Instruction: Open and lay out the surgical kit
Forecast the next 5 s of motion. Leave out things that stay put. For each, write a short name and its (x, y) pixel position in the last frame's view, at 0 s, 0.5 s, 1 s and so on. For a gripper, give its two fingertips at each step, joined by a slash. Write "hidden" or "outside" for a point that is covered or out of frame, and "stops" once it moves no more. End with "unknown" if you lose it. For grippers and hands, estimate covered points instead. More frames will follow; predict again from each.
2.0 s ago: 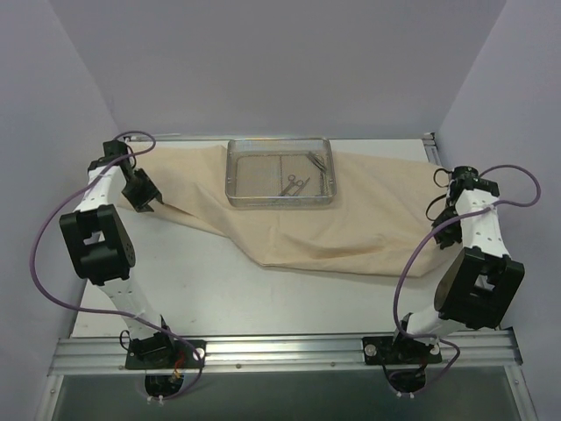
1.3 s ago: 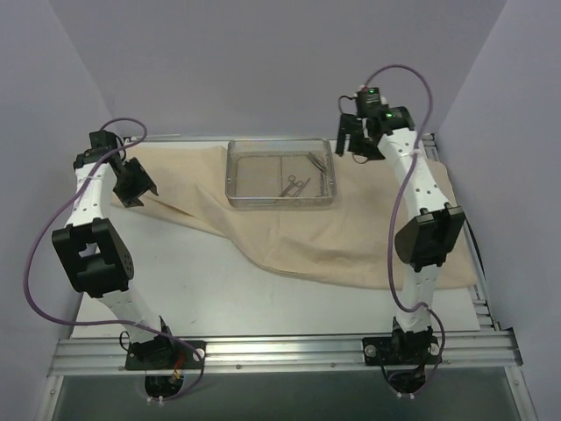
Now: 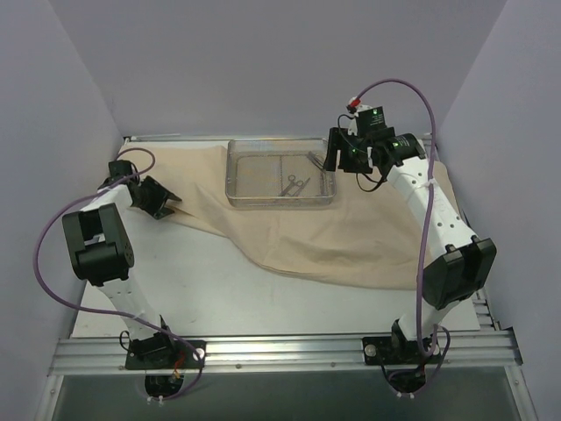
beige cloth wrap: (296, 218) (296, 218) (296, 218) (296, 219) (289, 226) (282, 233) stops
robot's left gripper: (173, 211)/(180, 199) (176, 210)/(181, 201) (177, 200)/(177, 200) (161, 207)/(161, 207) (144, 258)/(145, 258) (116, 256)/(134, 240) (157, 222)/(160, 220) (179, 215)/(181, 215) (190, 214)/(192, 213) (177, 213)/(182, 210) (176, 213)/(182, 209)
robot's right gripper: (325, 167)/(347, 168) (328, 167)/(348, 169) (330, 170)/(348, 171) (332, 187)/(347, 188) (326, 219)/(340, 220) (329, 220)/(344, 221) (353, 221)/(356, 222) (405, 238)/(407, 240) (435, 238)/(438, 240) (453, 273)/(456, 275) (452, 246)/(468, 257)

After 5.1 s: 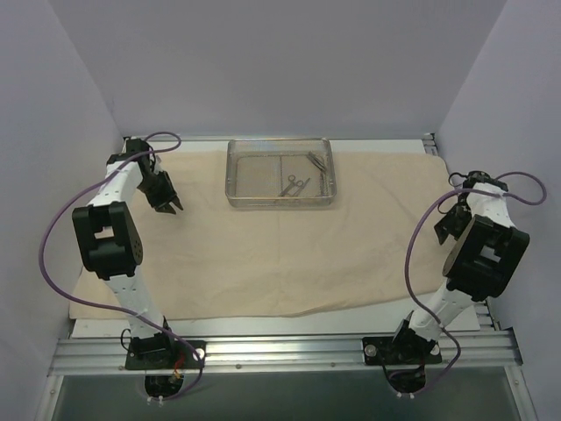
robot's left gripper: (176, 212)/(182, 208) (176, 212)/(184, 208) (177, 212)/(185, 208) (178, 214)/(186, 210) (176, 215)/(184, 210) (177, 215)/(184, 210) (177, 215)/(185, 210) (174, 210)/(182, 205) (177, 213)/(186, 208) (180, 218)/(189, 212) (197, 213)/(208, 209)
robot's right gripper: (444, 244)/(464, 259) (445, 254)/(462, 265) (450, 260)/(461, 267) (444, 253)/(463, 264) (447, 256)/(458, 262) (465, 266)/(469, 269) (464, 255)/(472, 261) (449, 237)/(455, 242) (430, 246)/(433, 249) (443, 268)/(445, 271) (448, 272)/(450, 275)

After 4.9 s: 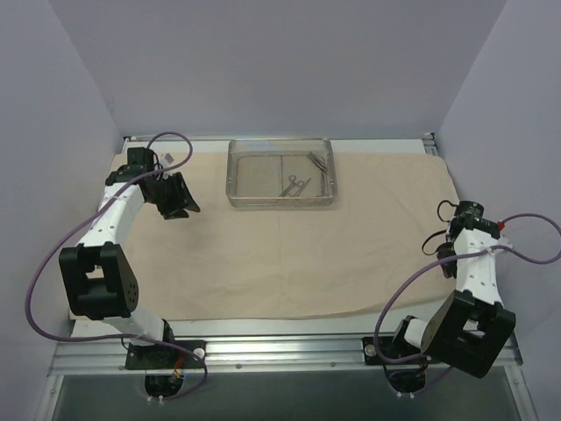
robot's left gripper: (189, 215)/(200, 209) (269, 218)/(278, 220) (341, 268)/(348, 271) (360, 298)/(367, 301) (367, 312)/(374, 316) (350, 330)/(355, 334) (300, 238)/(309, 241) (243, 217)/(257, 219) (236, 215)/(250, 216) stops
robot's right gripper: (448, 275)/(449, 278) (434, 230)/(438, 233) (416, 205)/(420, 209) (415, 207)/(419, 210) (413, 211)/(417, 214) (408, 231)/(411, 233) (422, 254)/(429, 260) (445, 246)/(466, 260) (453, 258)/(471, 268) (462, 269)/(469, 272) (478, 272)/(481, 274)

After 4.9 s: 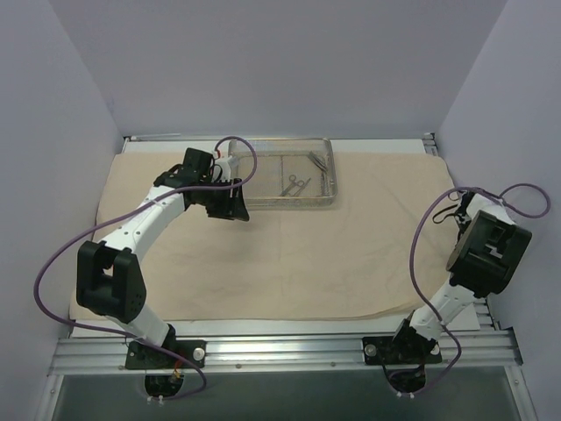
robot's right gripper: (475, 273)/(478, 274) (499, 263)/(502, 266) (504, 259)/(513, 269) (465, 254)/(468, 256) (460, 266)/(462, 268) (461, 297)/(463, 299) (475, 269)/(478, 272) (451, 257)/(453, 259) (470, 294)/(471, 296) (471, 257)/(473, 260) (459, 287)/(461, 288)

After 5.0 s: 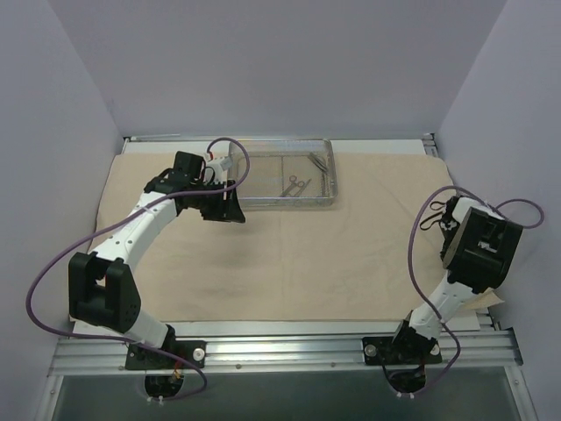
robot's left gripper: (232, 219)/(245, 219) (230, 218)/(243, 218) (228, 216)/(241, 216) (220, 214)/(234, 213) (213, 213)/(234, 211) (212, 215)/(233, 213) (211, 216)/(233, 214) (207, 216)/(230, 213) (184, 218)/(209, 212) (144, 236)/(165, 221) (129, 267)/(146, 251)
robot's right gripper: (458, 283)/(460, 284) (488, 312)/(489, 314) (447, 264)/(450, 266) (446, 221)/(449, 222) (438, 252)/(441, 251) (473, 299)/(476, 299) (480, 324)/(483, 323) (478, 289)/(481, 288) (419, 196)/(422, 195) (344, 156)/(346, 156) (283, 173)/(285, 173)

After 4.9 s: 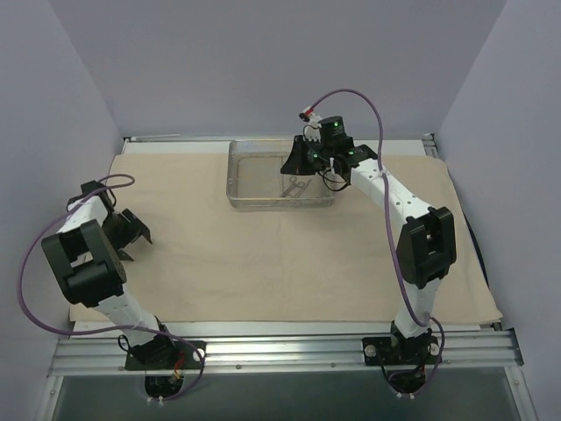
robot's left gripper: (133, 259)/(150, 243) (115, 260)/(138, 241) (137, 217)/(137, 217) (131, 250)/(131, 250) (125, 259)/(125, 259) (124, 260)/(124, 260) (124, 264)/(124, 264) (105, 253)/(105, 253) (106, 273)/(106, 273) (125, 232)/(131, 229) (161, 204)/(161, 204)
robot's right gripper: (283, 170)/(285, 170) (286, 186)/(289, 186) (285, 188)/(287, 188) (280, 195)/(282, 195) (270, 232)/(272, 231) (273, 257)/(275, 256) (280, 260)/(282, 259) (280, 242)/(282, 242) (328, 209)/(331, 209) (380, 182)/(383, 183) (390, 179)/(393, 180)

